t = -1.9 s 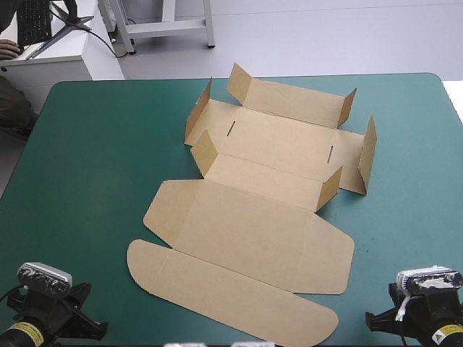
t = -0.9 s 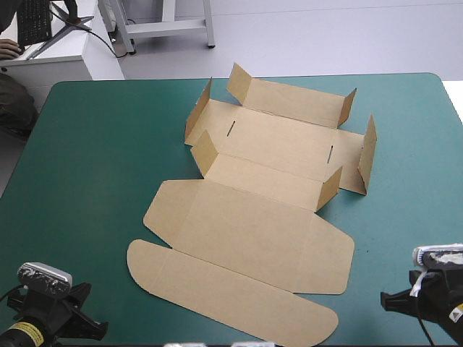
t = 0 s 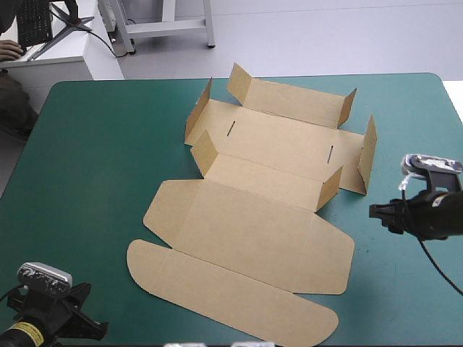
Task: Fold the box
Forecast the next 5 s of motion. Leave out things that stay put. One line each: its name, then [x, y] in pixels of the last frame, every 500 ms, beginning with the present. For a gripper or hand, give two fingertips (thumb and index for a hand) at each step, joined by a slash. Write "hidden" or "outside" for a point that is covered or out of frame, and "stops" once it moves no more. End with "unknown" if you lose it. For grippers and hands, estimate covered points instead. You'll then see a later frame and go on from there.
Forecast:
brown cardboard box: [259, 210] [259, 210] [259, 210] [259, 210] [260, 210] [271, 209] [262, 207] [221, 214] [209, 226] [212, 231] [213, 237]
right gripper: [384, 221]/[399, 232] [339, 182]/[362, 192] [327, 184]/[347, 194] [324, 187]/[334, 192] [324, 189]/[328, 190] [333, 181]/[336, 183] [311, 161]/[314, 162] [250, 149]/[253, 150] [222, 155]/[225, 155] [216, 160]/[219, 160] [224, 156]/[225, 137]

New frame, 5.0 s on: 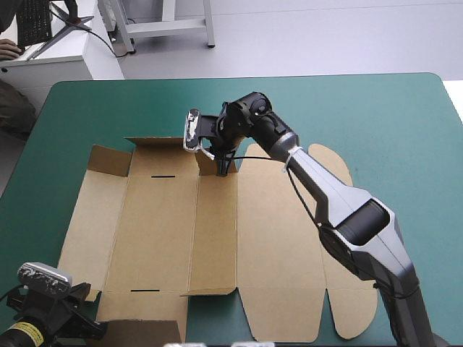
left gripper: [58, 282]/[88, 286] [58, 282]/[88, 286] [58, 282]/[88, 286] [56, 279]/[88, 283] [55, 232]/[86, 237] [84, 211]/[111, 219] [111, 194]/[135, 204] [129, 192]/[151, 203] [128, 178]/[148, 188] [123, 162]/[141, 170] [92, 146]/[109, 153]
right gripper: [218, 159]/[219, 141] [306, 99]/[320, 79] [407, 123]/[431, 117] [412, 194]/[438, 192] [409, 192]/[435, 192] [409, 191]/[435, 191] [409, 191]/[435, 190] stops

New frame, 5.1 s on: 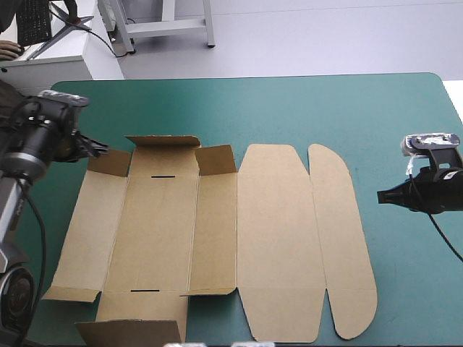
brown cardboard box: [213, 237] [213, 237] [213, 237] [213, 237] [213, 237] [214, 237] [215, 237] [217, 234] [221, 226] [224, 231] [240, 231]
left gripper: [61, 143]/[80, 150] [0, 170]/[4, 188] [7, 178]/[21, 194] [45, 202]/[54, 214] [75, 219]/[81, 228] [93, 228]/[100, 235] [101, 236]/[106, 240] [98, 226]/[101, 228] [97, 195]/[99, 197] [157, 154]/[160, 155] [214, 143]/[216, 146]
person's hand: [16, 45]/[22, 51] [14, 43]/[20, 49] [14, 42]/[20, 47] [19, 24]/[27, 23] [21, 21]/[29, 18] [17, 36]/[23, 39] [14, 44]/[20, 49] stops

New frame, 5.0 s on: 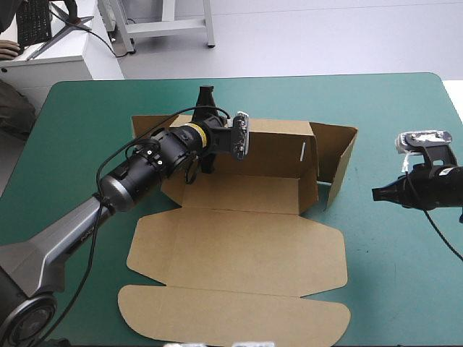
brown cardboard box: [239, 231] [254, 222] [261, 219] [262, 218] [262, 218] [262, 218] [262, 218] [262, 218] [258, 219] stops
left gripper: [213, 143]/[215, 146] [231, 136]/[233, 139] [242, 138]/[244, 141] stops
right gripper: [401, 187]/[427, 186] [396, 180]/[417, 181] [385, 172]/[402, 178] [379, 159]/[396, 176] [376, 152]/[389, 170] [373, 126]/[386, 140] [364, 121]/[373, 130] [356, 115]/[360, 120] [339, 122]/[343, 127] [337, 156]/[339, 161] [329, 171]/[332, 176]

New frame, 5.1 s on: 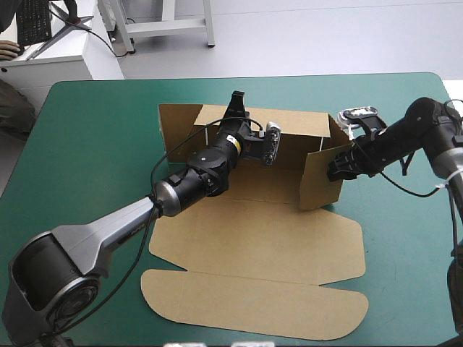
brown cardboard box: [257, 220] [256, 220] [260, 219] [264, 219] [268, 220] [273, 222] [274, 223] [274, 223] [273, 238] [272, 239] [267, 232]
left gripper: [245, 138]/[247, 141] [245, 138]/[247, 141] [246, 137]/[248, 141] [247, 137]/[248, 140] [251, 125]/[251, 144] [259, 108]/[258, 147] [234, 103]/[242, 138] [180, 99]/[203, 125] [93, 116]/[121, 128] [63, 136]/[90, 141] [62, 143]/[88, 147]
right gripper: [328, 174]/[331, 179] [316, 170]/[319, 175] [316, 160]/[321, 166] [317, 151]/[323, 156] [313, 148]/[322, 152] [306, 149]/[320, 151] [309, 147]/[322, 150] [316, 146]/[324, 149] [323, 160]/[328, 163] [316, 157]/[321, 159] [307, 147]/[317, 147]

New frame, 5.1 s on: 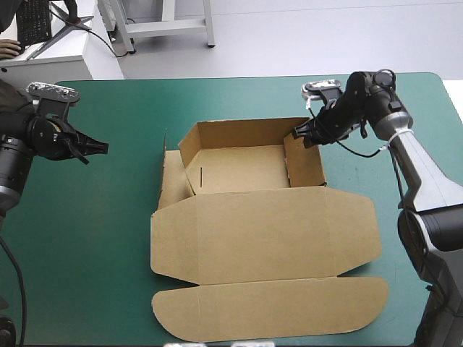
brown cardboard box: [265, 231] [265, 231] [265, 231] [266, 227] [267, 211] [270, 190] [270, 174] [259, 177] [244, 190] [233, 200] [224, 210]
left gripper: [63, 144]/[89, 148] [63, 144]/[90, 148] [64, 144]/[90, 149] [64, 145]/[89, 149] [64, 146]/[82, 150] [83, 145]/[94, 150] [112, 141]/[117, 146] [137, 128]/[141, 133] [151, 122]/[153, 127] [150, 134]/[153, 138] [148, 147]/[150, 153]
right gripper: [305, 145]/[316, 144] [303, 153]/[312, 152] [302, 161]/[309, 160] [303, 162]/[308, 162] [314, 146]/[318, 147] [327, 129]/[332, 130] [335, 116]/[340, 118] [323, 119]/[328, 120] [302, 128]/[307, 129] [288, 133]/[292, 135] [274, 138]/[279, 140]
person's hand: [15, 43]/[21, 48] [18, 33]/[25, 34] [20, 23]/[28, 20] [22, 15]/[31, 9] stops

